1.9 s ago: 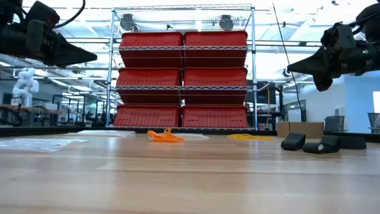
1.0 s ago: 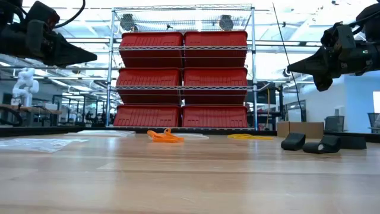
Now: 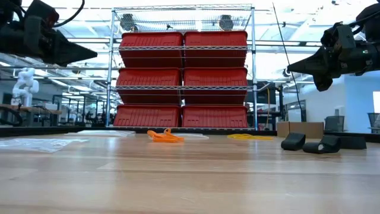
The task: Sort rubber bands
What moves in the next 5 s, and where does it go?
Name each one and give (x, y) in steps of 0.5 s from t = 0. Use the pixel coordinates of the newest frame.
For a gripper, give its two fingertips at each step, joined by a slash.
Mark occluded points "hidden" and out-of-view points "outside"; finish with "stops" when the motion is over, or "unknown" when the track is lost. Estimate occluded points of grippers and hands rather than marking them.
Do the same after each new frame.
clear zip bag: (102, 133) (102, 133) (102, 133) (102, 133) (107, 131) (114, 128) (129, 120) (152, 102) (165, 97) (173, 94) (178, 93)
robot's left gripper: (98, 55)/(98, 54) (95, 65)/(95, 65) (111, 81)/(111, 81) (104, 118)/(102, 122) (105, 133)/(101, 138) (103, 140)/(103, 140) (137, 102)/(137, 102) (153, 78)/(153, 78) (161, 71)/(161, 71) (166, 64)/(166, 64) (166, 64)/(166, 64)
robot's right gripper: (287, 68)/(287, 68) (287, 68)/(287, 68) (287, 66)/(287, 66) (287, 66)/(287, 66) (287, 66)/(287, 66) (287, 62)/(287, 62) (287, 51)/(287, 51) (286, 53)/(286, 53) (258, 34)/(257, 39) (202, 41)/(202, 44) (178, 55)/(180, 57)

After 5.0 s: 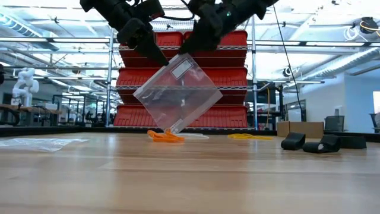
clear zip bag: (178, 93) (176, 93) (183, 76) (198, 56) (198, 41) (192, 30) (193, 31) (195, 31) (194, 31) (192, 40) (188, 59)
robot's left gripper: (166, 64)/(166, 64) (167, 64)/(167, 64) (165, 42)/(164, 42) (158, 28)/(158, 26) (154, 26)/(152, 21) (159, 20)/(157, 15) (157, 15)/(154, 10) (156, 13)/(153, 8) (160, 9)/(158, 3) (162, 12)/(162, 11) (161, 41)/(161, 41)
robot's right gripper: (178, 55)/(180, 57) (181, 62)/(181, 62) (195, 45)/(195, 45) (215, 29)/(215, 29) (213, 7)/(213, 7) (211, 1)/(211, 1) (211, 1)/(211, 1) outside outside outside (206, 4)/(207, 9)

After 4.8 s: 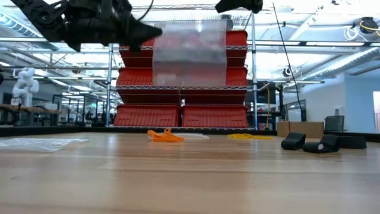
clear zip bag: (189, 53) (187, 67) (185, 75) (185, 76) (181, 77) (172, 80) (174, 82) (175, 84) (170, 85) (165, 87) (170, 88)
robot's left gripper: (162, 35)/(162, 35) (161, 43)/(161, 43) (161, 49)/(161, 49) (161, 49)/(161, 49) (160, 47)/(160, 47) (159, 45)/(159, 45) (158, 50)/(158, 50) (158, 52)/(158, 52) stops
robot's right gripper: (216, 9)/(217, 11) (181, 22)/(182, 28) (157, 35)/(160, 40) (162, 43)/(163, 43) (182, 50)/(182, 50) (207, 69)/(207, 69) (220, 63)/(220, 65) (189, 49)/(189, 49) (184, 55)/(184, 55) (184, 61)/(184, 61) (182, 55)/(182, 55)

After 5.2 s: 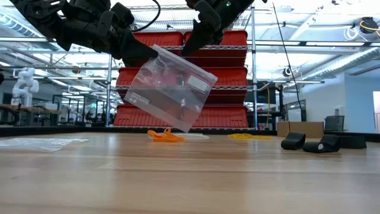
clear zip bag: (170, 88) (170, 88) (168, 88) (164, 90) (165, 92) (169, 92) (177, 82) (173, 74) (173, 71) (194, 80) (195, 91)
robot's left gripper: (157, 55)/(157, 55) (157, 56)/(157, 56) (157, 57)/(157, 57) (157, 57)/(157, 57) (157, 58)/(157, 58) (164, 63)/(164, 63) (168, 50)/(168, 50) (173, 37)/(173, 37) (174, 41)/(174, 41) (182, 51)/(182, 51) (179, 63)/(179, 63)
robot's right gripper: (183, 54)/(183, 54) (182, 59)/(182, 59) (178, 72)/(178, 72) (169, 75)/(169, 75) (173, 79)/(173, 79) (166, 78)/(167, 78) (175, 64)/(175, 64) (168, 62)/(169, 63) (175, 64)/(179, 69) (193, 45)/(194, 52) (227, 54)/(227, 57)

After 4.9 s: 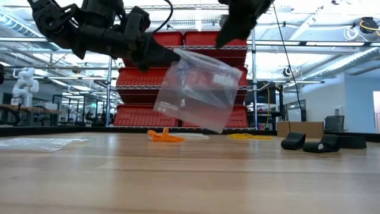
clear zip bag: (198, 90) (182, 92) stops
yellow rubber band: (252, 137) (252, 137) (252, 137) (252, 137) (251, 126) (251, 102) (254, 99) (252, 124) (251, 137) (251, 137) (251, 128)
robot's left gripper: (180, 60)/(180, 60) (167, 57)/(167, 57) (165, 53)/(165, 53) (164, 57)/(164, 57) (164, 57)/(164, 57) (164, 57)/(164, 57) (164, 57)/(164, 57) stops
robot's right gripper: (218, 44)/(218, 49) (248, 107)/(250, 107) (252, 135)/(256, 134) (251, 142)/(253, 142) (251, 118)/(251, 118) (249, 81)/(249, 81) (255, 77)/(255, 77) (265, 85)/(267, 87) (262, 122)/(263, 120) (263, 137)/(263, 135) (264, 137)/(264, 136)

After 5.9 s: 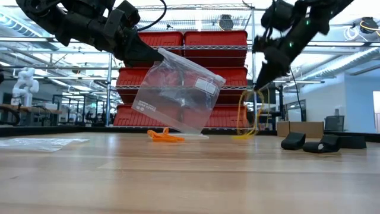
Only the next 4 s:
yellow rubber band: (251, 112) (251, 90) (267, 108) (267, 134) (266, 137) (266, 137) (262, 131) (249, 111) (248, 86)
robot's right gripper: (254, 88)/(254, 88) (254, 63)/(254, 63) (269, 83)/(269, 83) (274, 108)/(276, 108) (267, 118)/(265, 116) (262, 137)/(261, 136) (259, 129)/(259, 129) (244, 83)/(244, 83) (248, 49)/(248, 49)

